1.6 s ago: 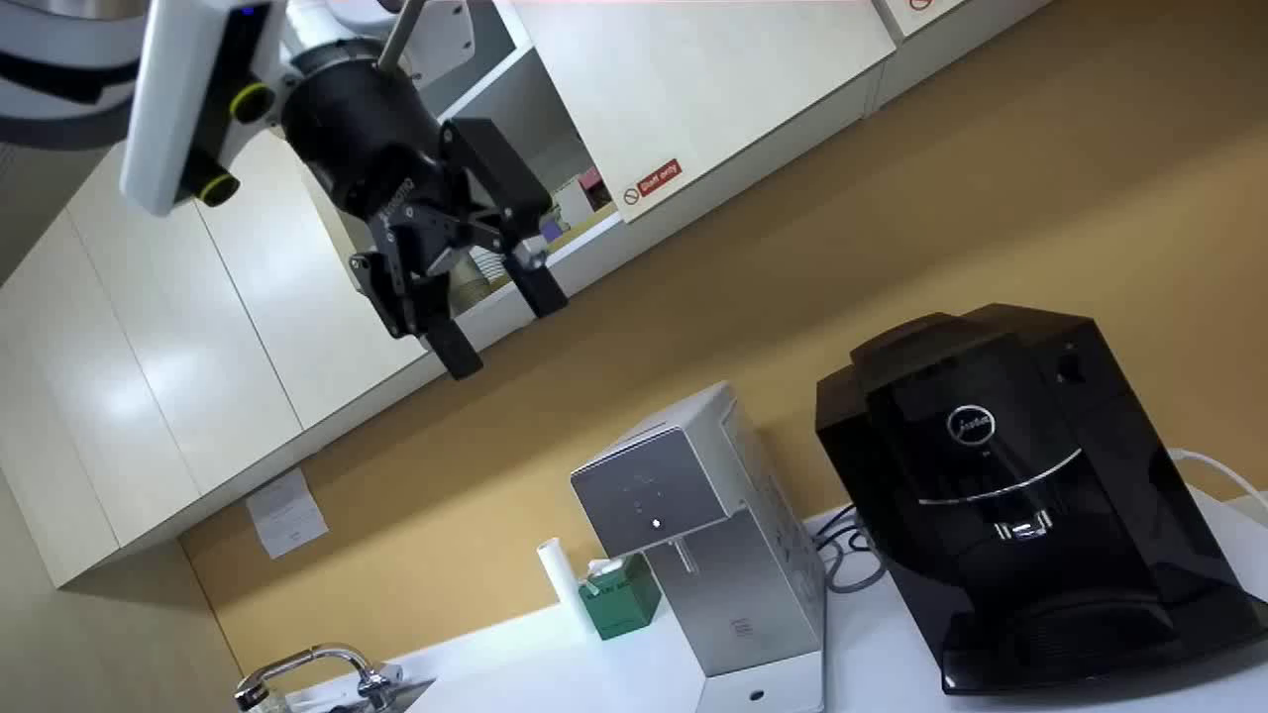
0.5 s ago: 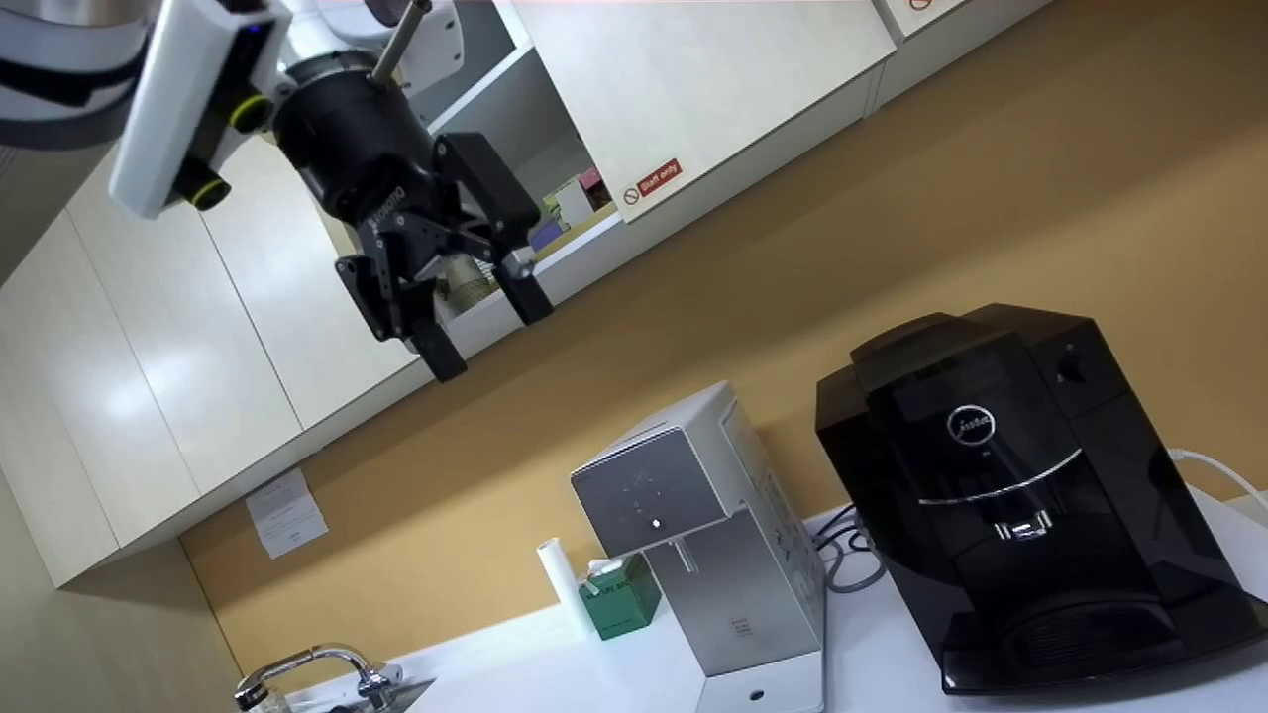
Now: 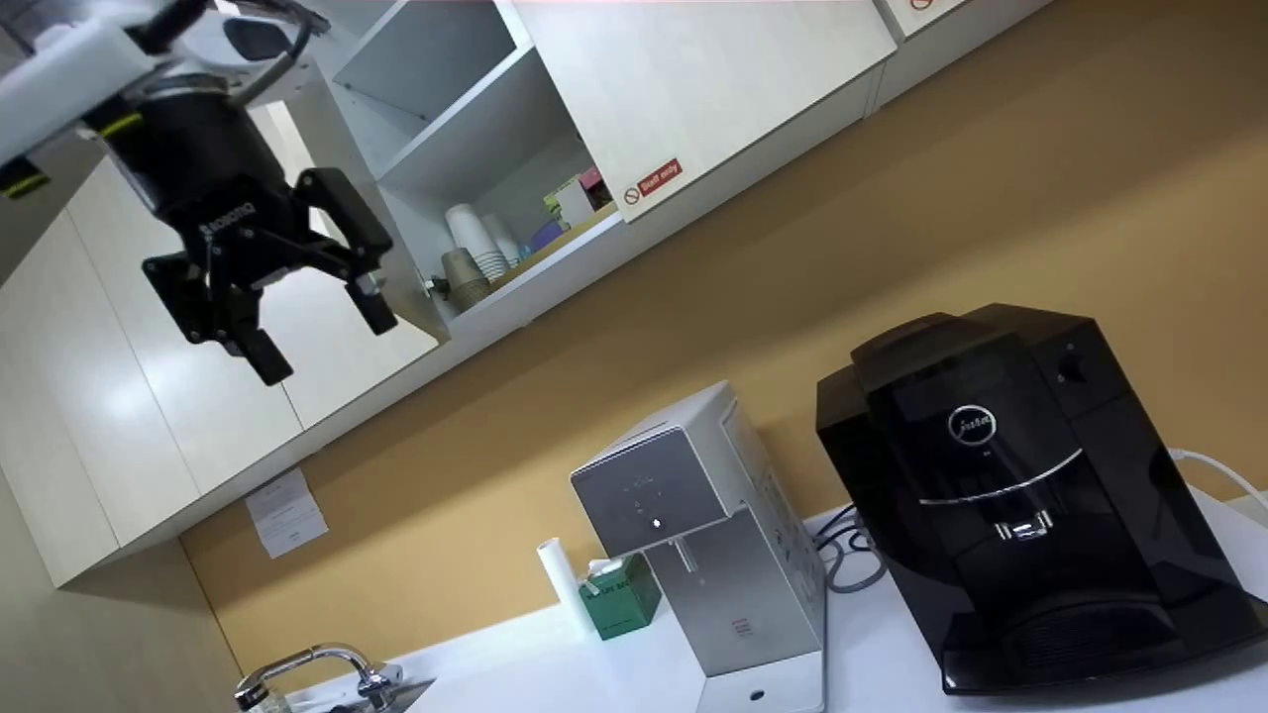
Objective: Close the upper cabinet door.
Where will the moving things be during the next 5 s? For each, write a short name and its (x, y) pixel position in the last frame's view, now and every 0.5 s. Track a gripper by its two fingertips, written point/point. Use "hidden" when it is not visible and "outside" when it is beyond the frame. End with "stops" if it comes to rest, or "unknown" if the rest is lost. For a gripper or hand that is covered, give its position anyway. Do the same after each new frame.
gripper: (387, 327)/(288, 376) (354, 299)/(254, 347) (314, 243)/(226, 283) (276, 188)/(196, 229) (295, 166)/(223, 209) (323, 169)/(251, 211) (336, 202)/(281, 228) (337, 207)/(317, 216) (339, 206)/(319, 215) (344, 206)/(324, 213) (352, 204)/(332, 211)

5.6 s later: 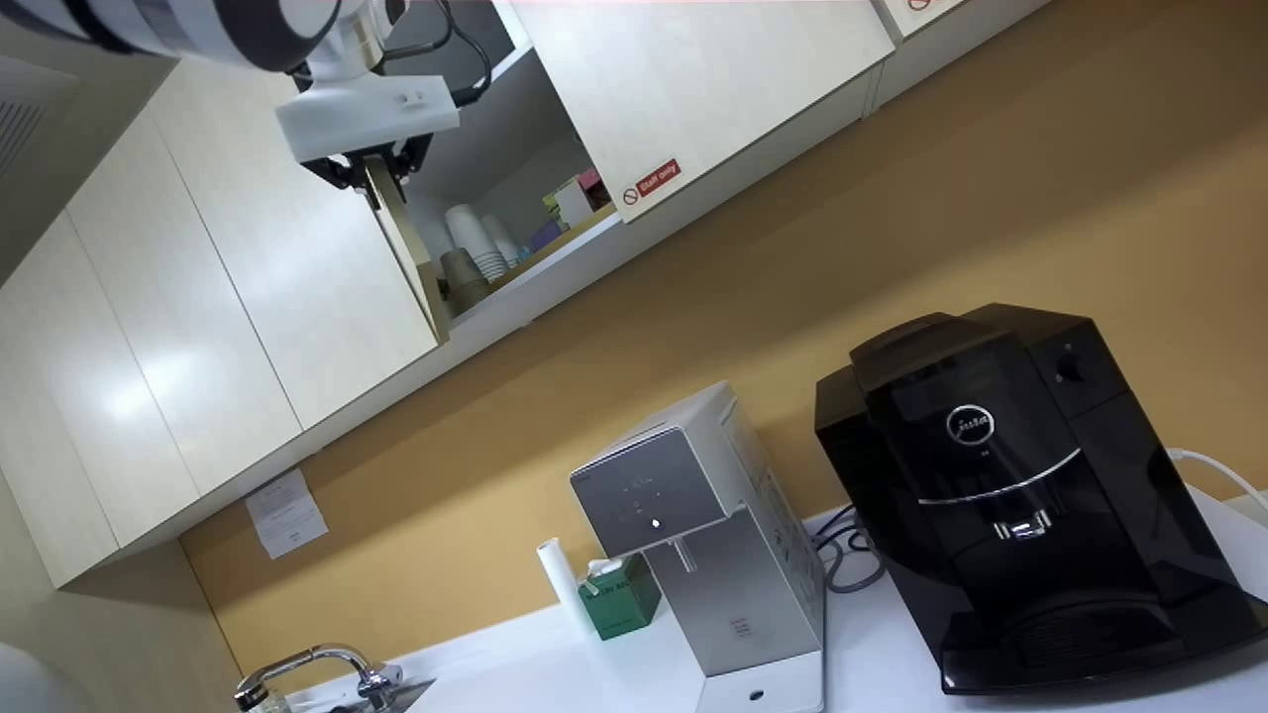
light wood cabinet door: (343, 121) (371, 113) (383, 111) (392, 111) (406, 111) (417, 111) (422, 111) (426, 111) (429, 112) (432, 113) (442, 115)
gripper: (401, 198)/(381, 203) (436, 190)/(417, 194) (453, 186)/(435, 190) (465, 184)/(447, 188) (486, 182)/(469, 185) (503, 182)/(488, 184) (513, 182)/(499, 183) (516, 181)/(501, 183) (522, 182)/(508, 182) (529, 183)/(516, 184) (566, 176)/(536, 182)

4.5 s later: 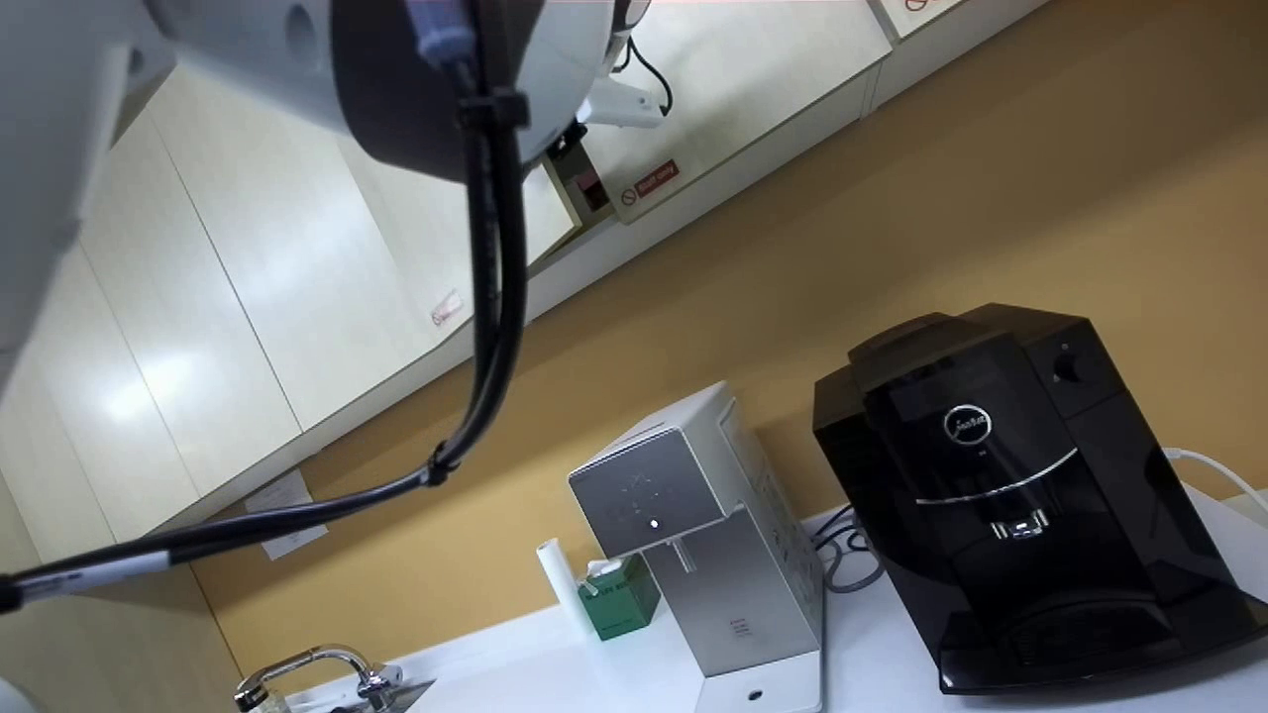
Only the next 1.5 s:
gripper: (530, 183)/(517, 184) (567, 176)/(536, 182) (568, 156)/(518, 168) (575, 142)/(525, 156)

